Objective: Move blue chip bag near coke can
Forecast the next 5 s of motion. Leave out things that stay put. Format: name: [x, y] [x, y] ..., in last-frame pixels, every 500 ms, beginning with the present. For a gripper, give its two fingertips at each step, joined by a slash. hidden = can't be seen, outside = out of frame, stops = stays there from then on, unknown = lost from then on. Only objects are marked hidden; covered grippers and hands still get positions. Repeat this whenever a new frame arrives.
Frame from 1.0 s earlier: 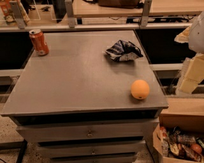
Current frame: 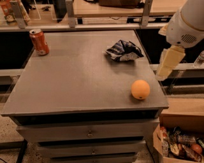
blue chip bag: [124, 51] [124, 51] [124, 51] [124, 51] [124, 51] [122, 48] [118, 43] [111, 36] [94, 28] [81, 27] [72, 30]
robot gripper with yellow fingers: [160, 79]/[159, 32] [146, 73]/[147, 32] [137, 70]/[138, 35] [130, 65]/[131, 39] [128, 60]/[129, 46] [125, 54]/[125, 49] [120, 47]/[121, 43] [113, 40]/[114, 36] [97, 32]/[98, 28] [84, 31]/[85, 27] [75, 33]/[76, 30]

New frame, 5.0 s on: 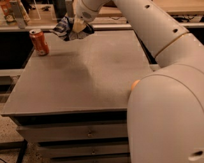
blue chip bag: [72, 30] [71, 38] [72, 57] [72, 57] [72, 57] [71, 56] [70, 53] [70, 51] [68, 49] [65, 48] [62, 46]
robot gripper with yellow fingers: [75, 33]/[76, 30] [72, 38]/[74, 28] [71, 46]/[74, 19] [71, 48]/[74, 21] [69, 53]/[72, 24] [67, 57]/[70, 33] [67, 56]/[69, 47] [67, 51]/[68, 46] [64, 49]/[65, 45] [62, 47]/[63, 43] [59, 46]/[60, 42]

